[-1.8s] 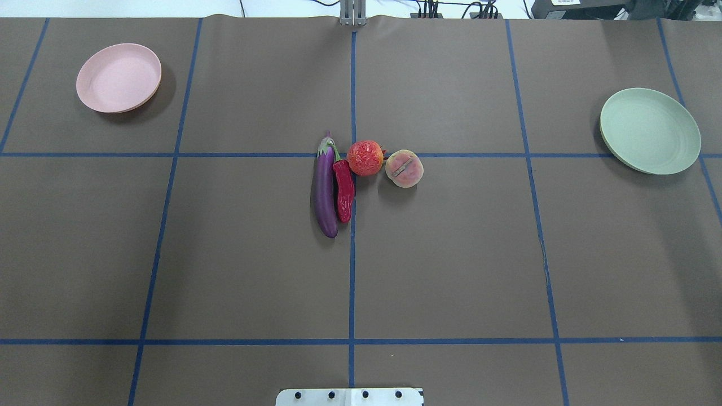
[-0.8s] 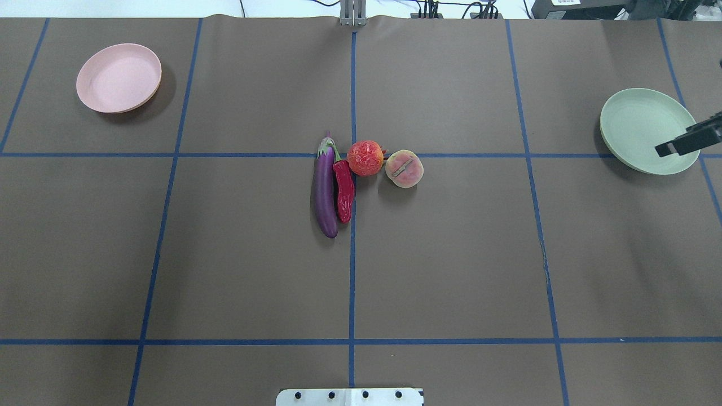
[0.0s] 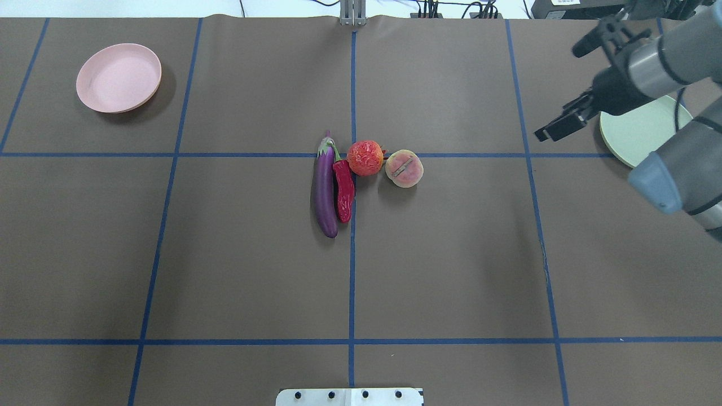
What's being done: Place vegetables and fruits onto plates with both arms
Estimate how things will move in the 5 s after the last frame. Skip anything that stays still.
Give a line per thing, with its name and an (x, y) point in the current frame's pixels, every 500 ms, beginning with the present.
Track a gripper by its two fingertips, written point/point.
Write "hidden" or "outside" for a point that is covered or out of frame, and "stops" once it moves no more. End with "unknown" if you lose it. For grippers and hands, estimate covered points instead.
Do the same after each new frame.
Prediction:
peach: (404, 168) (404, 168) (404, 168) (404, 168) (404, 168) (404, 168) (438, 150) (491, 122) (644, 123) (661, 152) (662, 152)
robot's right gripper: (476, 148)/(501, 121) (409, 155)/(435, 125) (399, 171)/(424, 141) (394, 179)/(418, 148) (392, 181)/(416, 150) (394, 177)/(416, 155) (427, 143)/(453, 126) (544, 110)/(572, 98) (638, 128)/(664, 116) (644, 134)/(675, 119) (591, 98)/(623, 83)

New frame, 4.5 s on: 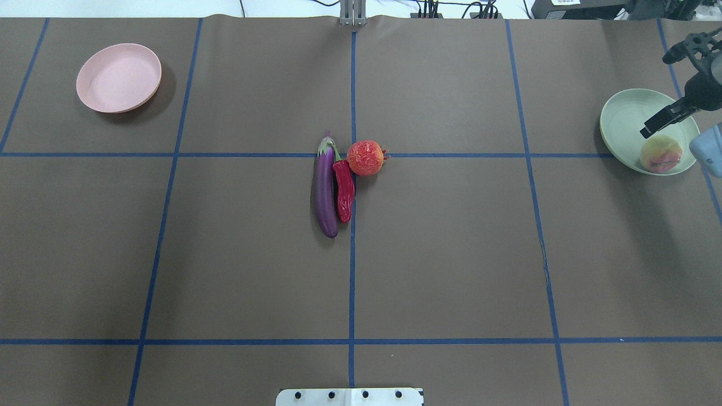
robot's right gripper: (643, 133)/(674, 117) (585, 97)/(617, 83) (461, 115)/(494, 101) (365, 145)/(403, 132) (346, 162)/(384, 147) (352, 164)/(389, 148) (351, 164)/(387, 147) (349, 162)/(385, 146) (349, 163)/(385, 147) (349, 163)/(384, 147) (351, 161)/(379, 148)

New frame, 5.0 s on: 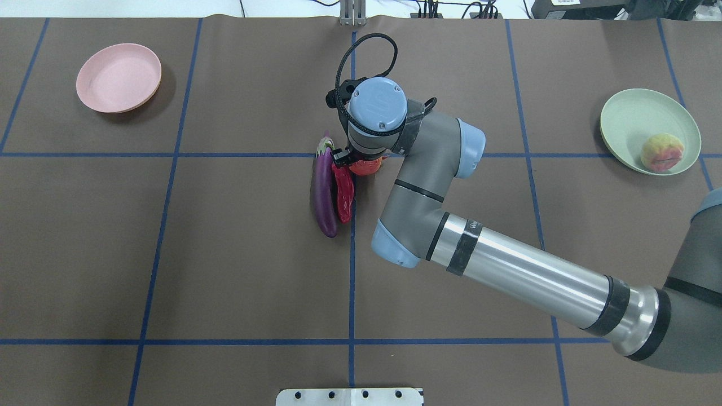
red pomegranate: (364, 157) (430, 121) (542, 98) (646, 92) (667, 106) (663, 115) (661, 107) stops
robot's left gripper: outside outside outside outside outside outside outside (78, 129)/(119, 136) (228, 173)/(272, 171) (290, 208)/(332, 204) (303, 226)/(338, 222)
robot's right gripper: (351, 160)/(379, 148) (396, 126)/(424, 114) (525, 96)/(552, 82) (640, 96)/(672, 87) (654, 98)/(692, 90) (701, 82)/outside outside outside stops

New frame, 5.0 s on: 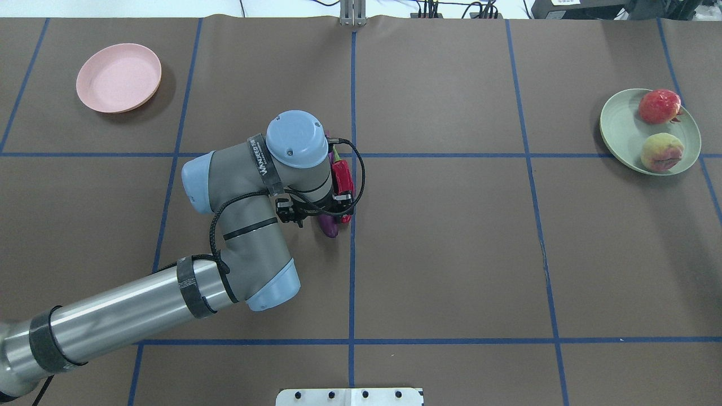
purple eggplant: (325, 187) (324, 187) (307, 169) (246, 123) (162, 76) (115, 51) (111, 49) (116, 53) stops
robot's left gripper: (303, 226)/(338, 222) (310, 229)/(338, 226) (319, 215)/(335, 214) (262, 171)/(278, 168) (149, 115)/(165, 115) (96, 86)/(112, 88) (102, 71)/(137, 74) (202, 121)/(241, 122) (307, 181)/(347, 174) (330, 202)/(371, 194) (331, 198)/(367, 192)

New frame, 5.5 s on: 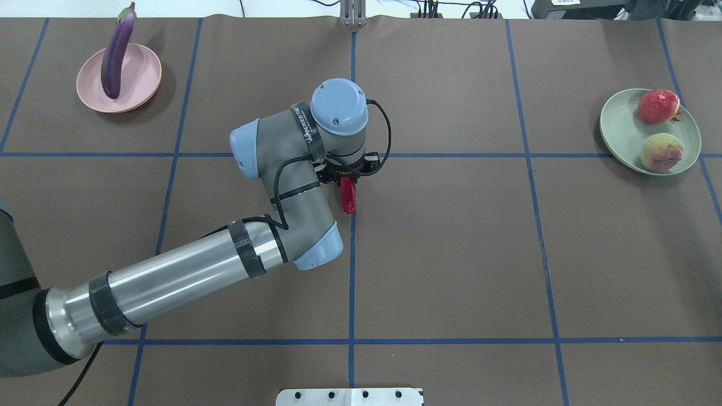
red chili pepper: (347, 178) (273, 108) (156, 54) (107, 56) (122, 80) (128, 89) stops
robot's left gripper: (338, 181)/(352, 179) (271, 116)/(285, 117) (146, 66)/(160, 71) (88, 54)/(113, 65) (74, 52)/(114, 69) outside/(30, 74) outside outside outside outside outside

